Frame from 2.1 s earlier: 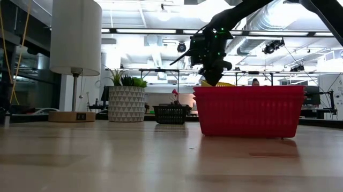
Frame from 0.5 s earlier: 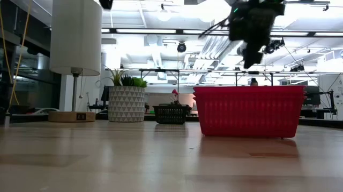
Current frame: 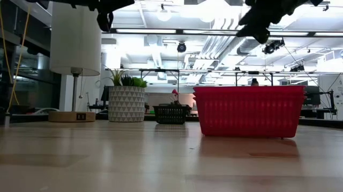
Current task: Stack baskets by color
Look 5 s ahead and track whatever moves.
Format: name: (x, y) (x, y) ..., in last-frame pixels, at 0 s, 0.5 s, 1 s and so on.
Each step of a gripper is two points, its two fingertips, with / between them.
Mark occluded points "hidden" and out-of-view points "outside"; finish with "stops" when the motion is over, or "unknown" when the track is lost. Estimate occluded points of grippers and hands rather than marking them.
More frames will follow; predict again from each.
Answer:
yellow plastic basket: hidden hidden hidden hidden hidden hidden (253, 6) (241, 37) (226, 74) (218, 96) (216, 98)
robot's right gripper: (239, 26)/(237, 35) (228, 3)/(225, 13) outside/(301, 5) outside outside outside (280, 1)/(280, 1) (220, 42)/(220, 42) (215, 77)/(215, 77) (217, 86)/(217, 86) (216, 88)/(215, 89)

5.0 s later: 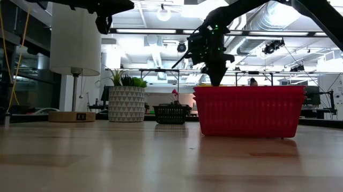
robot's left gripper: (134, 6)/(134, 6) (134, 6)/(134, 6) (133, 3)/(133, 3) outside outside (116, 12)/(114, 6) (14, 56)/outside outside outside outside outside
robot's right gripper: (216, 88)/(215, 89) (220, 79)/(217, 80) (230, 46)/(229, 49) (238, 41)/(238, 41) (228, 14)/(228, 14) (228, 12)/(228, 12) (228, 13)/(228, 13) (228, 16)/(228, 16) stops

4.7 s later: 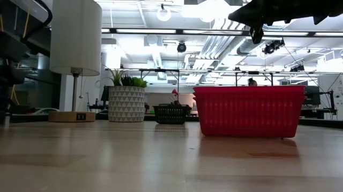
black plastic basket: hidden (29, 17) (148, 9) (171, 64) (166, 92) (167, 97) (167, 113) stops
robot's left gripper: outside (34, 36)/(34, 36) (159, 14)/(159, 14) (175, 59)/(175, 59) (171, 85)/(171, 85) (174, 86)/(174, 86) (176, 80)/(176, 81) (189, 18)/(189, 11) outside outside outside

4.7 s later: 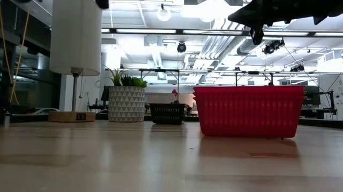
black plastic basket: hidden hidden hidden hidden hidden hidden (342, 113) (342, 113) (340, 97) (301, 54) (235, 36)
robot's right gripper: (228, 18)/(228, 18) (228, 17)/(228, 17) (228, 1)/(228, 1) (269, 13)/(268, 15) outside outside outside/(338, 88) outside outside (300, 53)/(300, 53) (202, 31)/(202, 31)

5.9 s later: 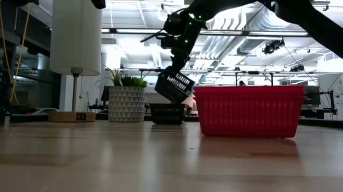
black plastic basket: (175, 87) (178, 90) (173, 110) stops
robot's left gripper: outside outside outside outside outside outside outside outside outside outside (76, 0)/(76, 0)
robot's right gripper: (171, 76)/(171, 76) (173, 81)/(173, 81) (173, 80)/(172, 80) (192, 66)/(191, 69) (202, 40)/(201, 43) (210, 16)/(210, 16) (229, 15)/(229, 15) outside stops

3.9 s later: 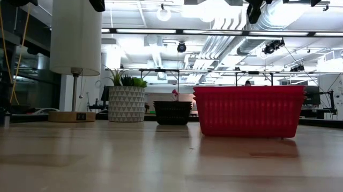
robot's left gripper: outside outside outside (73, 30)/(73, 30) (81, 38)/(81, 38) stops
robot's right gripper: outside outside outside outside outside outside (262, 14)/(262, 14) (269, 26)/(269, 26) (267, 44)/(267, 44) (271, 50)/(271, 50) (277, 47)/(277, 47)

